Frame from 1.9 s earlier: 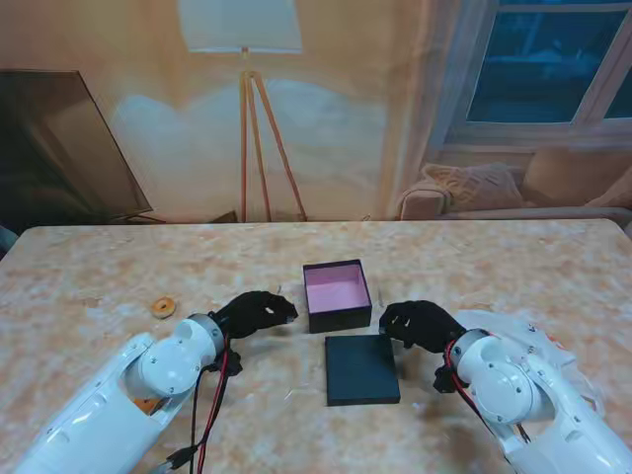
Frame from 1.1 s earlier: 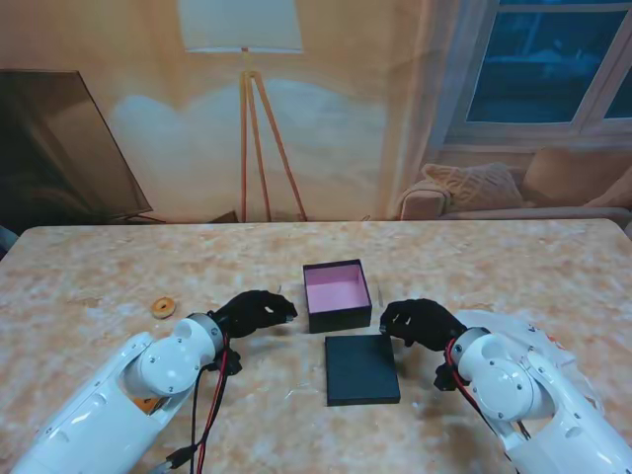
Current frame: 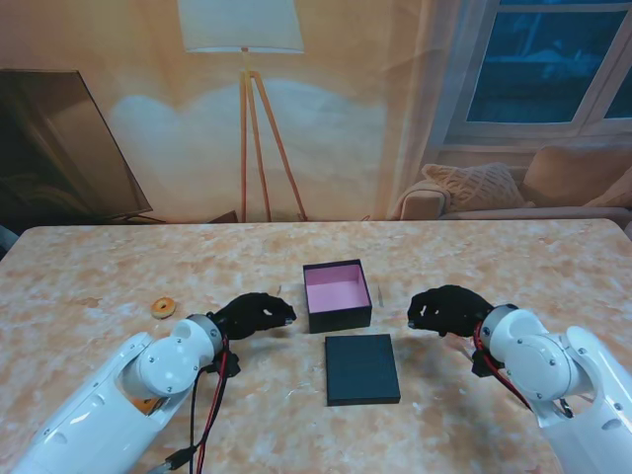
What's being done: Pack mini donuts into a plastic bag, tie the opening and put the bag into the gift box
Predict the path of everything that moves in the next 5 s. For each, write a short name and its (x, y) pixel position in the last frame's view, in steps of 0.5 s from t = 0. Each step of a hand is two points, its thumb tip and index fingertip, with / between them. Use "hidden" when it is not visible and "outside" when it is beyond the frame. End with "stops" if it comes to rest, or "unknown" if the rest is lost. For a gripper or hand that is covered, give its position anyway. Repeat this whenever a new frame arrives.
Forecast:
white plastic bag with orange print: (515, 354) (512, 354) (512, 354) (512, 354) (512, 354) (508, 354) (486, 344) (470, 334) (466, 331) stops
right hand: (414, 325)/(410, 318) (484, 318)/(481, 310) (506, 336)/(512, 322) (527, 354)/(542, 333) (528, 356)/(543, 336) (531, 360)/(530, 345) (507, 346)/(504, 332) (494, 339)/(486, 326) (496, 342)/(473, 327) (499, 353)/(471, 337) (496, 354)/(467, 335)

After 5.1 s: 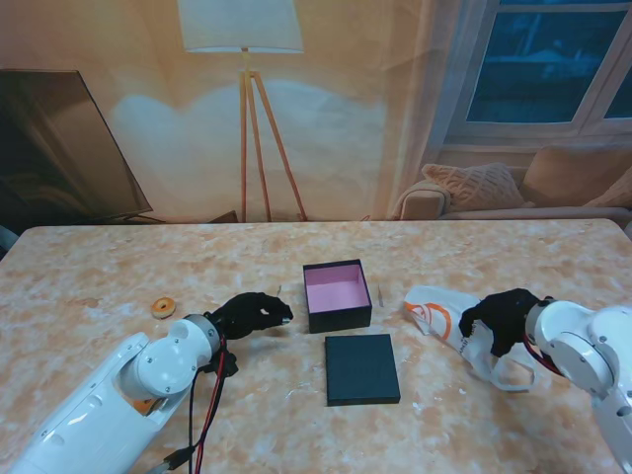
white plastic bag with orange print: (466, 331) (466, 331) (461, 329) (455, 328) (450, 327) (446, 326) (443, 321) (441, 318) (441, 315) (436, 313) (426, 310)
left hand: (285, 321)/(291, 316) (285, 321)/(291, 316) (285, 321)/(291, 316) (285, 321)/(291, 316) (285, 321)/(291, 316) (287, 321)/(293, 316) (302, 326)/(313, 321) (345, 341)/(366, 333) (379, 346)/(410, 324) (386, 338)/(418, 307) (393, 337)/(427, 302)
right hand: (496, 354)/(466, 334) (498, 355)/(473, 341) (483, 341)/(464, 326) (468, 326)/(454, 311) (455, 312)/(447, 297) (447, 297)/(445, 284) (434, 281)/(440, 275) (425, 276)/(433, 269) (417, 269)/(426, 260) (405, 261)/(416, 252) (394, 255)/(406, 246)

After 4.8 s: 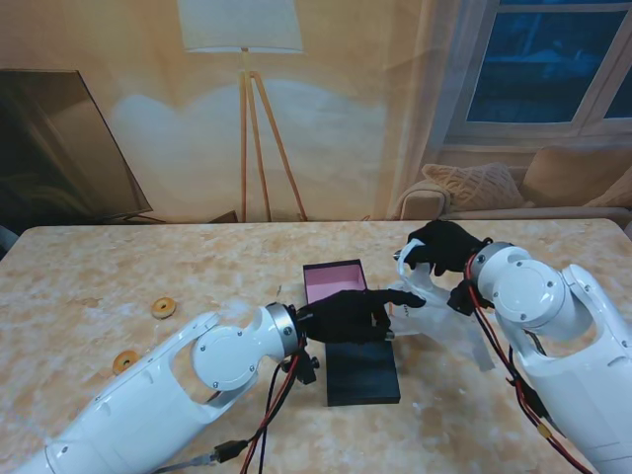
white plastic bag with orange print: (433, 311) (417, 309) (413, 316) (411, 318) (404, 338) (393, 345) (401, 336) (407, 337) (408, 341) stops
left hand: (390, 336)/(424, 302) (397, 339)/(432, 302) (386, 352)/(407, 338) (372, 346)/(375, 336) (353, 324)/(353, 313) (347, 304)/(354, 293) (352, 291)/(364, 270) (358, 305)/(374, 290) (369, 307)/(382, 295) (373, 311)/(390, 303) (374, 316)/(397, 312)
right hand: (398, 256)/(410, 247) (388, 254)/(400, 245) (393, 250)/(405, 244) (399, 253)/(410, 246) (407, 277)/(414, 265) (408, 288)/(412, 274) (406, 286)/(409, 272) stops

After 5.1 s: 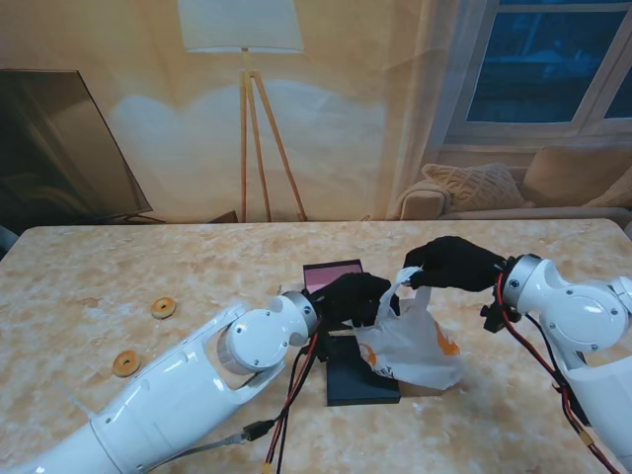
left hand: (374, 317)/(398, 313) (384, 329)/(408, 316) (394, 341)/(418, 318) (388, 343)/(412, 321) (394, 343)/(417, 316) (390, 346)/(411, 316) (386, 335)/(406, 315) (383, 324)/(402, 314) (377, 314)/(392, 309) (334, 291)/(345, 281) (276, 303)/(284, 292)
right hand: (405, 282)/(406, 269) (402, 279)/(402, 266) (400, 276)/(399, 264) (398, 276)/(396, 263) (396, 276)/(393, 264) (394, 275)/(389, 263) (394, 275)/(389, 263) (395, 276)/(390, 264) (395, 276)/(390, 265) (395, 279)/(392, 267) (397, 283)/(394, 270)

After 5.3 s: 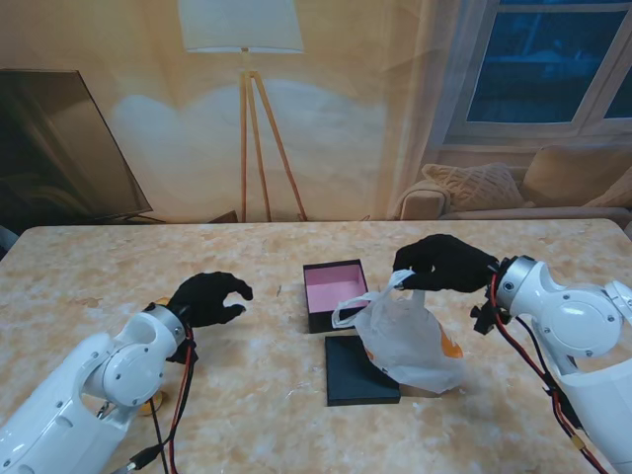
white plastic bag with orange print: (406, 342) (406, 342) (406, 342) (406, 342) (406, 342) (406, 342) (406, 342) (406, 342) (413, 343) (423, 346) (420, 346)
mini donut: (163, 307) hidden hidden (164, 308) (168, 314) (197, 316) (273, 302) (347, 289) (376, 303) (398, 319) (397, 319)
left hand: (243, 309)/(250, 297) (206, 316)/(218, 296) (177, 322)/(192, 298) (165, 325)/(180, 305) (166, 325)/(177, 312) (194, 324)/(208, 312) (270, 309)/(284, 296) (344, 296)/(358, 282) (367, 311)/(385, 297) (383, 328)/(406, 313) (386, 329)/(407, 315)

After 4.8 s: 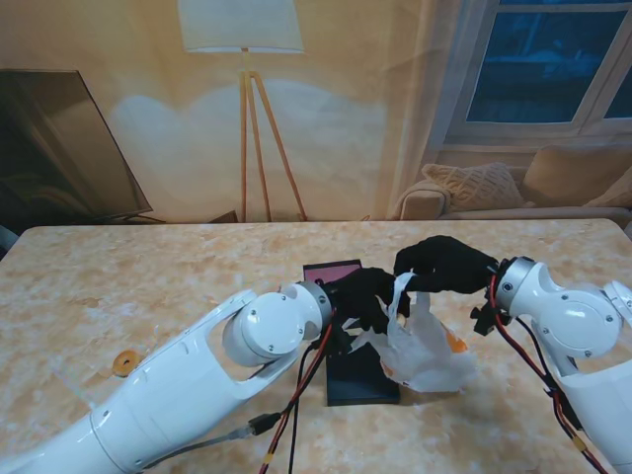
left hand: (384, 328)/(406, 314) (388, 332)/(410, 317) (380, 337)/(406, 322) (382, 342)/(408, 324) (385, 342)/(410, 324) (386, 336)/(410, 322) (386, 331)/(410, 320) (386, 322)/(408, 313) (381, 313)/(400, 304) (352, 299)/(362, 287) (265, 317)/(274, 304)

